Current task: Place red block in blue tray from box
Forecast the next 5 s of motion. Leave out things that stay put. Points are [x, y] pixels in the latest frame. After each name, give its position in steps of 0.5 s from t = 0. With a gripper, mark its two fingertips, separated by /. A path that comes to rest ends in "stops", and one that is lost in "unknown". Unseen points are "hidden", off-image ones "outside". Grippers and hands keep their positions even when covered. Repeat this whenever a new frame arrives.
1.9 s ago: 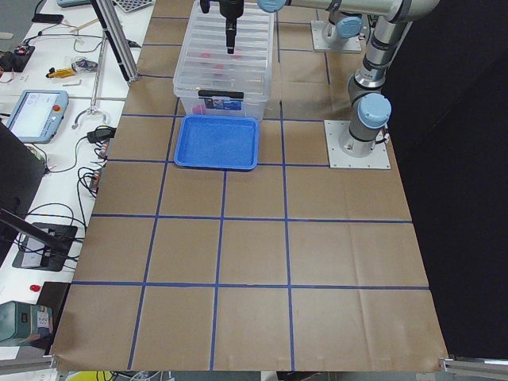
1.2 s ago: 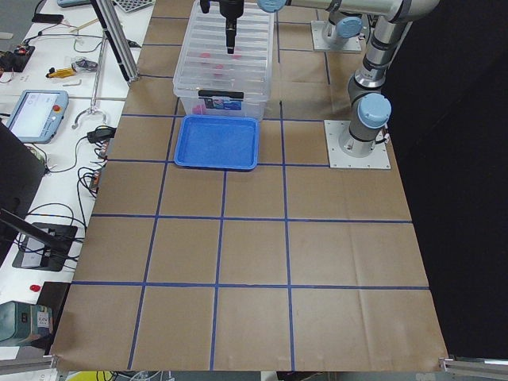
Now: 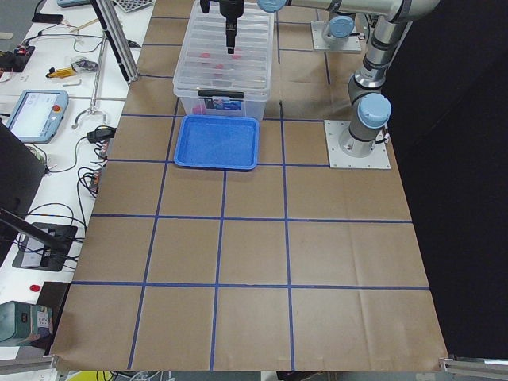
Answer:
clear plastic box lid: [227, 45] [227, 45] [227, 45] [227, 43] [227, 40] [228, 37] [229, 33] [229, 30] [229, 27] [230, 25] [230, 23]
robot's right gripper: outside outside [247, 7]/outside [247, 8]/outside [246, 6]/outside [246, 3]/outside [246, 0]/outside outside outside outside outside

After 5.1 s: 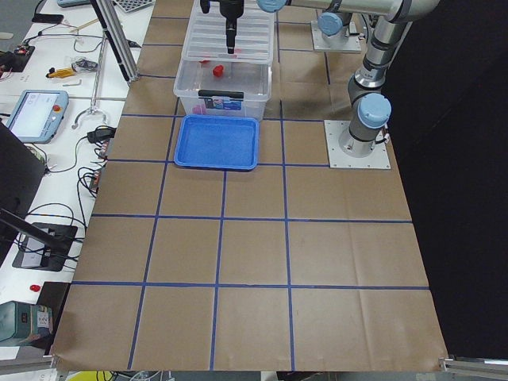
red block: hidden hidden hidden hidden hidden hidden hidden hidden hidden [221, 90] [221, 76]
robot's left gripper: [231, 54]/[232, 37] [231, 54]/[232, 37] [231, 54]/[232, 37] [227, 57]/[233, 41] [216, 66]/[235, 57] [211, 76]/[231, 76] [214, 90]/[234, 92] [215, 100]/[233, 101] [218, 105]/[232, 105] [221, 99]/[228, 99] [216, 76]/[224, 76]

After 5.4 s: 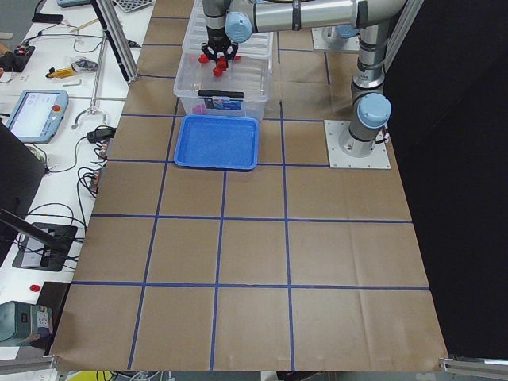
red block: [222, 63] [217, 83] [215, 103] [216, 121] [216, 136] [216, 138] [215, 141] stops
robot's left gripper: [220, 68]/[228, 67] [214, 84]/[223, 83] [212, 113]/[221, 112] [213, 126]/[221, 126] [214, 141]/[222, 141] [210, 142]/[222, 142] [205, 138]/[225, 138] [212, 116]/[234, 115] [230, 83]/[254, 82] [236, 74]/[260, 69] [239, 63]/[258, 53]

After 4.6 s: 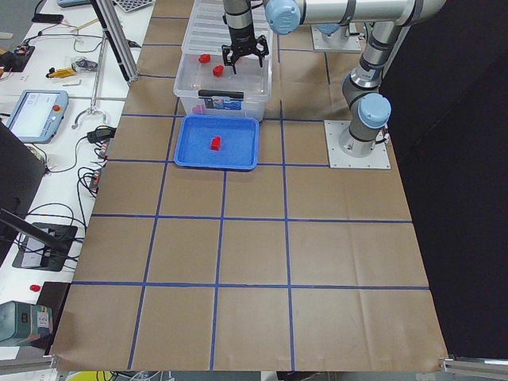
clear plastic box lid: [230, 18] [230, 21] [229, 23] [229, 25] [228, 28] [228, 31] [228, 34] [227, 37] [227, 40] [227, 42] [227, 45]
robot's left gripper: [237, 73]/[260, 66] [239, 62]/[257, 51] [243, 59]/[247, 43] [243, 58]/[243, 42] [246, 58]/[245, 43] stops
robot's right gripper: outside outside outside outside outside outside outside outside outside [249, 1]/outside [248, 3]/outside

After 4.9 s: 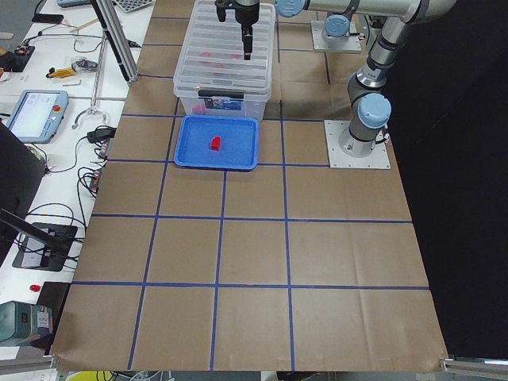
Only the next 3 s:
robot's right gripper: [249, 3]/outside [248, 3]/outside outside outside outside stops

